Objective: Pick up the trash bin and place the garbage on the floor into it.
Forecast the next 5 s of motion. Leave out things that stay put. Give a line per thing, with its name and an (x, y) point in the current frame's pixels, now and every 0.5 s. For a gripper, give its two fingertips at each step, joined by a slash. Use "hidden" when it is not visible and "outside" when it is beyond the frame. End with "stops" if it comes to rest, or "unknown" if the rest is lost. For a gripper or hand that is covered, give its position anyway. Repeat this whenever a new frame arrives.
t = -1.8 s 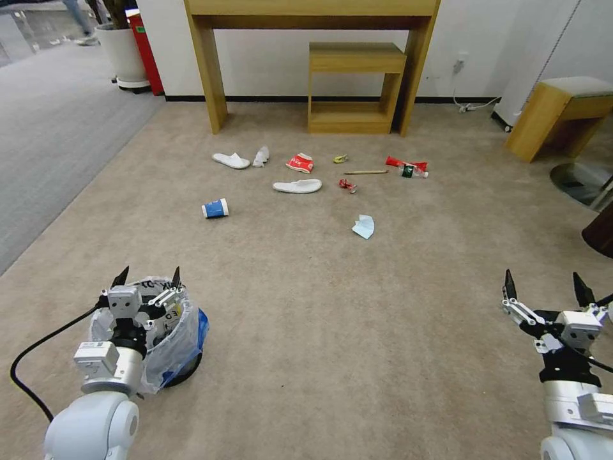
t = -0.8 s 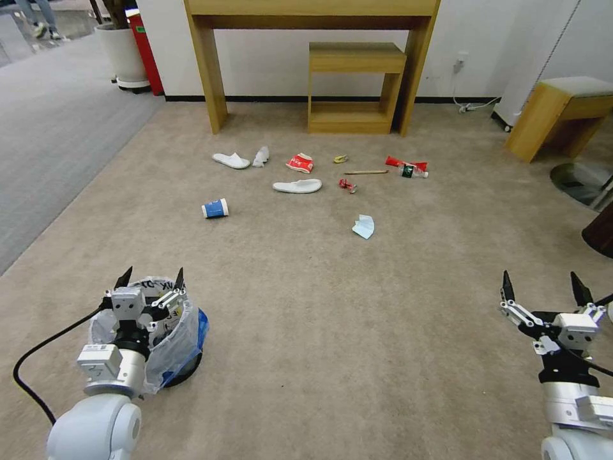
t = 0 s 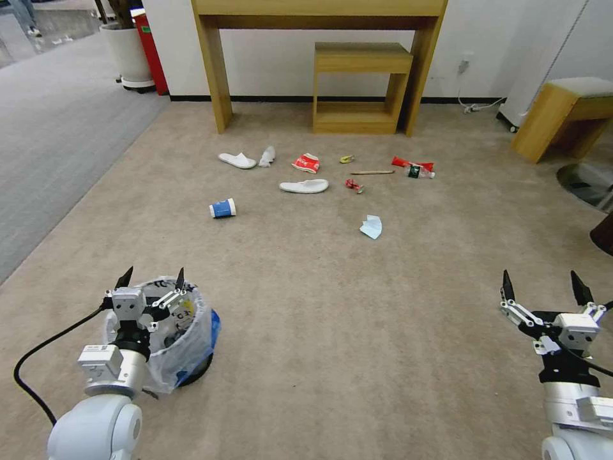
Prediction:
trash bin with plastic liner: (162, 334) (196, 334) (259, 333) (286, 333) (289, 333) stops
blue paper cup: (223, 209) (239, 209) (276, 208) (293, 208) stops
white slipper: (305, 186) (319, 186) (352, 187) (367, 186) stops
robot's left gripper: (134, 272)/(185, 273) (133, 272)/(184, 273) (134, 273)/(185, 274) (143, 277)/(192, 279) (192, 272)/(235, 273) (226, 293)/(262, 285) (238, 302)/(273, 293) (245, 310)/(278, 303) (243, 315)/(277, 309) (243, 318)/(277, 312) (245, 329)/(279, 321)
robot's right gripper: (573, 274)/(506, 273) (573, 275)/(505, 274) (573, 275)/(505, 274) (569, 274)/(502, 273) (558, 274)/(494, 275) (549, 277)/(487, 278) (547, 279)/(486, 281) (544, 282)/(484, 283) stops

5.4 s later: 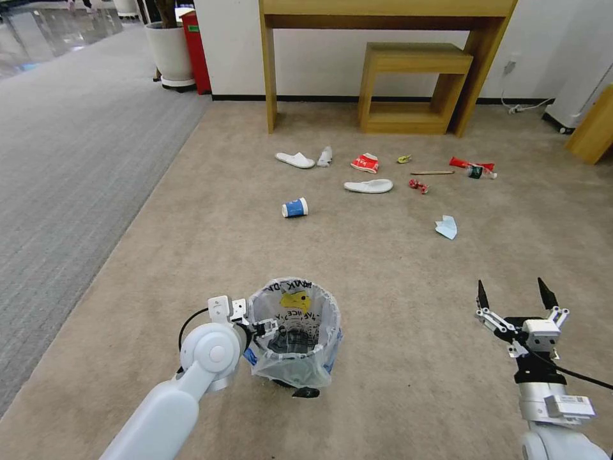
trash bin with plastic liner: (293, 332) (293, 332) (291, 337) (276, 325) (228, 301) (183, 299) (175, 298) (168, 297) stops
blue paper cup: (295, 208) (295, 208) (295, 208) (295, 208) (295, 208) (295, 210) (295, 215) (294, 220) (294, 240) (294, 279) (293, 330)
white slipper: (369, 186) (369, 186) (369, 186) (369, 186) (369, 186) (369, 188) (370, 192) (371, 196) (376, 211) (386, 242) (397, 280)
robot's left gripper: (240, 333)/(276, 325) (246, 332)/(266, 327) (255, 331)/(256, 331) (241, 322)/(241, 322) (188, 296)/(188, 295) (132, 306)/(132, 306) (123, 304)/(123, 304) stops
robot's right gripper: (540, 281)/(480, 283) (535, 282)/(476, 284) (537, 282)/(478, 284) (542, 279)/(482, 281) (549, 276)/(487, 276) (546, 276)/(486, 276) (549, 275)/(489, 274) stops

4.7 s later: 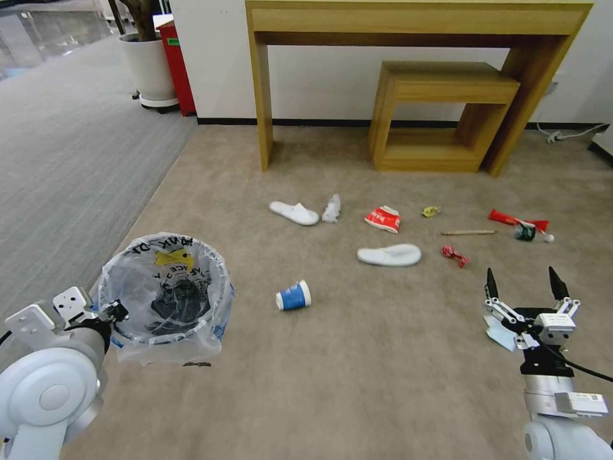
trash bin with plastic liner: (165, 298) (164, 298) (163, 297) (159, 301) (153, 308) (148, 310) (143, 309) (138, 309) (137, 310) (139, 311) (148, 311)
blue paper cup: (294, 296) (293, 353) (292, 376) (292, 377) (292, 377) (292, 377) (292, 377) (292, 377) (292, 377) (293, 372) (302, 349)
white slipper: (390, 255) (402, 296) (408, 314) stops
robot's left gripper: (119, 303)/(119, 303) (118, 304)/(119, 304) (117, 304)/(118, 304) (116, 304)/(116, 304) (107, 313)/(107, 313) (93, 316)/(93, 316) (92, 314)/(92, 314) (86, 315)/(86, 315) stops
robot's right gripper: (551, 271)/(489, 272) (552, 271)/(490, 271) (552, 269)/(490, 270) (497, 272)/(448, 280) (396, 297)/(367, 309) (332, 327)/(308, 336) (309, 347)/(286, 359) (317, 356)/(293, 365) (309, 363)/(287, 374) (304, 371)/(288, 382) (301, 373)/(297, 376)

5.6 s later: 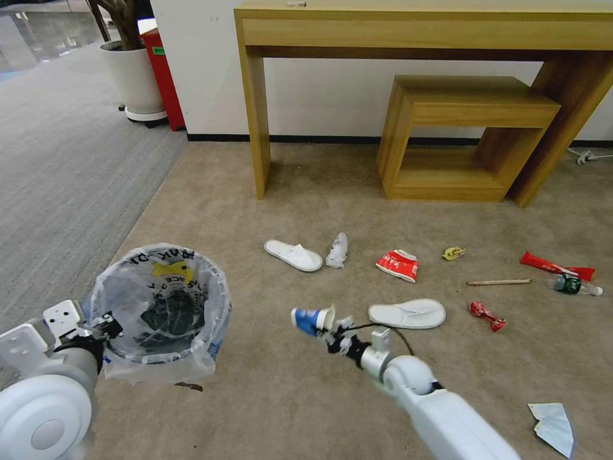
trash bin with plastic liner: (159, 312) (194, 325) (242, 337) (256, 342) (254, 340) (252, 339) (253, 342) (235, 337) (201, 330) (180, 322) (186, 324)
blue paper cup: (313, 321) (332, 261) (299, 233) (253, 254) (247, 286) (255, 311) (260, 348) (246, 358) (213, 353) (195, 345) (200, 348)
white slipper: (408, 314) (408, 314) (408, 314) (408, 314) (408, 314) (408, 314) (408, 314) (408, 314) (408, 314) (409, 318) (413, 333)
robot's left gripper: (106, 316)/(106, 316) (143, 320)/(143, 320) (197, 326)/(198, 325) (213, 326)/(213, 326) (212, 324)/(212, 324) (209, 326)/(209, 326) (210, 328)/(211, 328) (194, 323)/(194, 323) (169, 321)/(169, 321) (133, 322)/(133, 322) (139, 324)/(139, 324)
robot's right gripper: (310, 336)/(310, 336) (338, 266)/(338, 266) (311, 244)/(311, 244) (259, 273)/(259, 273) (257, 297)/(257, 297) (267, 310)/(267, 314) (270, 285)/(267, 313) (293, 235)/(279, 272) (446, 192)/(408, 196) (492, 229)/(447, 228) (491, 233)/(445, 232)

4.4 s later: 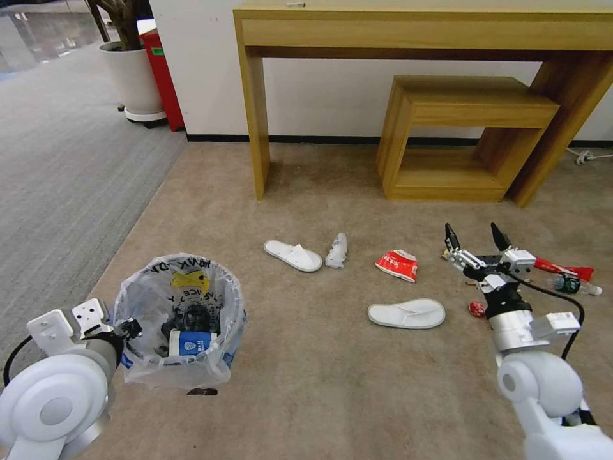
white slipper: (408, 314) (412, 330) (425, 373) (427, 381) stops
robot's right gripper: (493, 224)/(448, 225) (490, 233)/(445, 232) (491, 232)/(445, 233) (490, 232)/(444, 234) (464, 263)/(425, 283) (446, 332)/(438, 370) (468, 346)/(475, 387) (444, 353)/(447, 390) (429, 366)/(428, 397) (436, 371)/(435, 402) (441, 367)/(438, 397)

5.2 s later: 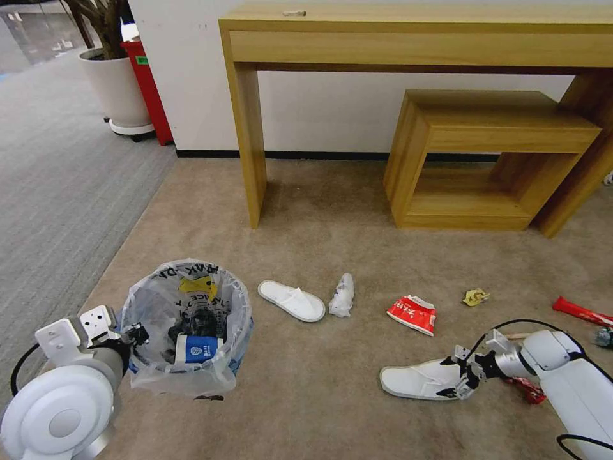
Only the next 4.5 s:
trash bin with plastic liner: (187, 327) (187, 328) (189, 327) (189, 327) (189, 328) (191, 328) (193, 329) (198, 330) (227, 333) (251, 329)
blue paper cup: (199, 350) (199, 351) (202, 350) (202, 350) (202, 350) (203, 350) (205, 351) (210, 351) (238, 353) (262, 350)
white slipper: (426, 380) (426, 380) (427, 380) (426, 374) (425, 348) (421, 294) (409, 228) (405, 181) (375, 179) (313, 198)
robot's left gripper: (139, 327)/(139, 326) (139, 327)/(139, 327) (141, 326)/(141, 326) (142, 327)/(142, 327) (142, 327)/(143, 327) (145, 326)/(145, 326) (146, 326)/(146, 326) (152, 325)/(152, 325) (186, 328)/(186, 328) (210, 317)/(210, 317)
robot's right gripper: (444, 365)/(440, 394) (446, 369)/(444, 400) (447, 371)/(444, 391) (442, 372)/(441, 377) (441, 363)/(441, 365) (438, 297)/(438, 297) (423, 245)/(423, 245) (411, 208)/(411, 208) (382, 209)/(382, 209) (323, 234)/(323, 234)

